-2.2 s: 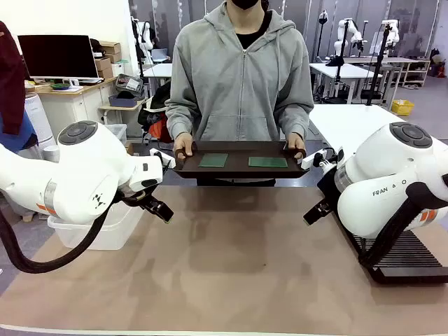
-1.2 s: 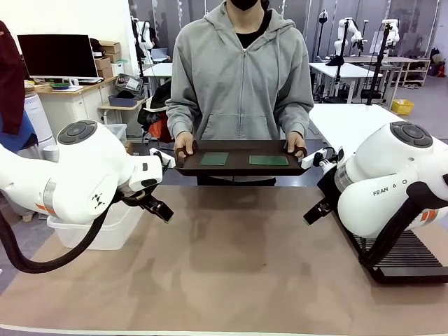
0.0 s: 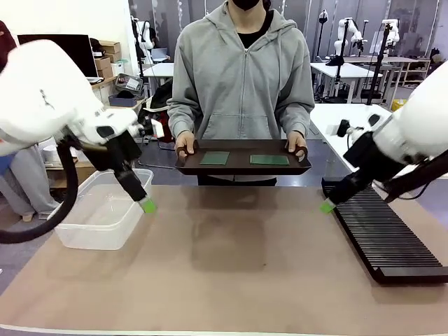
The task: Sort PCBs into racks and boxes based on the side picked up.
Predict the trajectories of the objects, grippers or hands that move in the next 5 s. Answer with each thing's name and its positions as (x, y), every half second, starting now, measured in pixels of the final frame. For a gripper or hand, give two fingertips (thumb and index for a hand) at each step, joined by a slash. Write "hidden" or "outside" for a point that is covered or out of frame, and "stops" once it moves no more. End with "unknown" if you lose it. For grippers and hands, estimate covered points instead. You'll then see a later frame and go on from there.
robot's left gripper: (151, 210)/(143, 196) (143, 189)/(138, 175) (143, 189)/(138, 175) (101, 143)/(97, 132) (76, 101)/(62, 93) (64, 82)/(46, 69) (65, 85)/(48, 72) (65, 84)/(48, 71) (60, 72)/(45, 58) (56, 62)/(47, 49) (53, 56)/(47, 46)
robot's right gripper: (340, 200)/(322, 210) (358, 186)/(343, 194) (356, 188)/(341, 197) (398, 122)/(394, 123) (437, 65)/(431, 70) outside outside outside outside outside outside

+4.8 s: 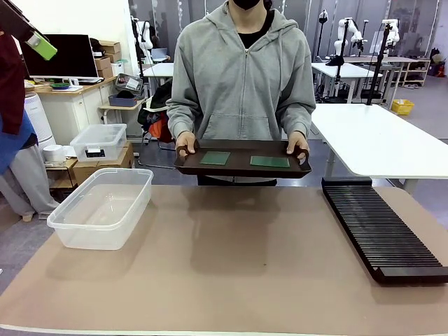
large green circuit board: (270, 162) (270, 162) (270, 162) (270, 162) (270, 162) (271, 162) (272, 162) (273, 161) (275, 162) (274, 143) (282, 122)
hand on the right: (289, 153)/(300, 158) (288, 153)/(300, 158) (290, 154)/(301, 159) (293, 152)/(303, 159) (291, 152)/(302, 159) (289, 153)/(303, 159) (282, 152)/(294, 158) (273, 152)/(282, 159) (276, 158)/(284, 168) (282, 133)/(280, 135) (287, 124)/(281, 130)

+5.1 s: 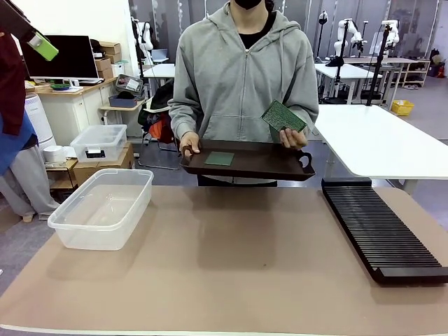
large green circuit board: (284, 118) (293, 101) (295, 76) (289, 96) (290, 102) (298, 104) (301, 102) (302, 103) (304, 104) (305, 106) (307, 108)
small green circuit board: (220, 159) (218, 159) (211, 158) (198, 157) (199, 160) (208, 161) (209, 161) (210, 161) (211, 161) stops
dark brown tray: (247, 160) (245, 161) (239, 161) (224, 159) (226, 162) (236, 163) (237, 163) (237, 163) (239, 163) stops
hand on the left: (197, 152)/(188, 157) (195, 152)/(187, 156) (189, 150)/(181, 154) (176, 151)/(167, 154) (177, 153)/(167, 157) (185, 155)/(176, 158) (186, 154)/(177, 158) (187, 154)/(178, 158) (189, 154)/(180, 158) stops
hand on the right: (288, 124)/(282, 132) (291, 100)/(279, 107) (300, 71)/(282, 82) (292, 90)/(276, 101) (291, 95)/(274, 107) (298, 98)/(280, 110) (300, 97)/(282, 108) (301, 97)/(283, 109) (302, 99)/(285, 110) (304, 100)/(287, 111) (305, 102)/(289, 114)
robot's right gripper: outside outside outside outside outside outside outside outside outside (412, 86)/(414, 47) (411, 88)/(412, 50)

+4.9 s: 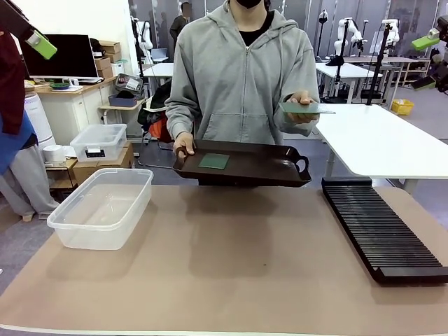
small green circuit board: (214, 161) (214, 161) (214, 161) (213, 161) (212, 161) (212, 162) (211, 162) (211, 163) (209, 164) (207, 164) (206, 164)
dark brown tray: (242, 163) (242, 163) (242, 163) (240, 164) (240, 163) (239, 165) (239, 165) (237, 166) (236, 167) (234, 167) (232, 167)
hand on the right: (305, 102)/(288, 113) (306, 103)/(289, 114) (307, 103)/(290, 114) (307, 103)/(290, 114) (307, 102)/(289, 114) (306, 103)/(290, 114) (306, 104)/(288, 116) (307, 102)/(289, 113) (308, 99)/(293, 111) (310, 94)/(295, 111) (312, 89)/(297, 112)
robot's right gripper: (411, 87)/(413, 49) (408, 93)/(409, 55) (373, 121)/(377, 82) (351, 118)/(358, 81) (340, 118)/(345, 82) (330, 120)/(336, 85) (322, 116)/(326, 85) (319, 111)/(323, 90) (318, 105)/(320, 97) (320, 102)/(320, 101) (320, 102)/(320, 101)

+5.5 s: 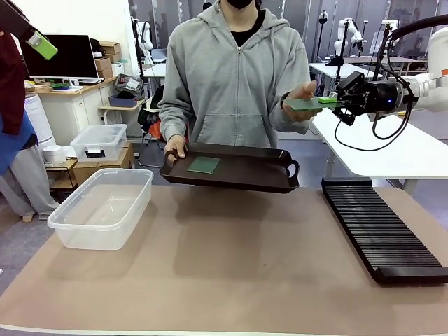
large green circuit board: (314, 104) (314, 104) (314, 104) (327, 98) (350, 95) (378, 98) (388, 106) (386, 122) (395, 144) (401, 159) (402, 161)
small green circuit board: (204, 165) (197, 163) (193, 161) (200, 161) (207, 161) (209, 159) (206, 159) stops
dark brown tray: (230, 167) (223, 165) (219, 163) (227, 162) (234, 162) stops
hand on the left: (183, 157)/(172, 160) (175, 156)/(165, 160) (171, 154)/(161, 157) (178, 154)/(168, 157) (184, 154)/(175, 157) stops
hand on the right: (314, 83)/(300, 112) (314, 85)/(306, 120) (320, 92)/(312, 127) (302, 128)/(303, 148) (289, 154)/(295, 162) stops
robot's right gripper: (320, 102)/(320, 101) (320, 102)/(320, 101) (320, 102)/(320, 101) (324, 96)/(324, 95) (356, 95)/(356, 95) (388, 98)/(388, 98) (395, 101)/(395, 100) (397, 124)/(397, 124) (414, 145)/(415, 145) (410, 160)/(410, 160) (411, 161)/(411, 161)

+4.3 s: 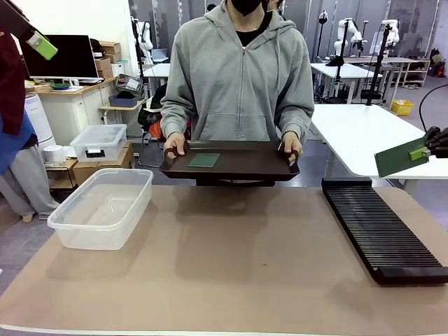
large green circuit board: (401, 158) (402, 161) (402, 160) (393, 178) (384, 188) (375, 194) (371, 200) (369, 204) (368, 206) (370, 206) (373, 211)
robot's right gripper: (410, 154)/(410, 155) (410, 163)/(411, 163) (411, 159)/(411, 160) (402, 176)/(402, 176) (394, 188)/(394, 188) (381, 193)/(381, 194) (378, 198)/(378, 199) (376, 205)/(376, 205) (375, 205)/(376, 205) (376, 206)/(377, 207) (376, 209)/(383, 218)

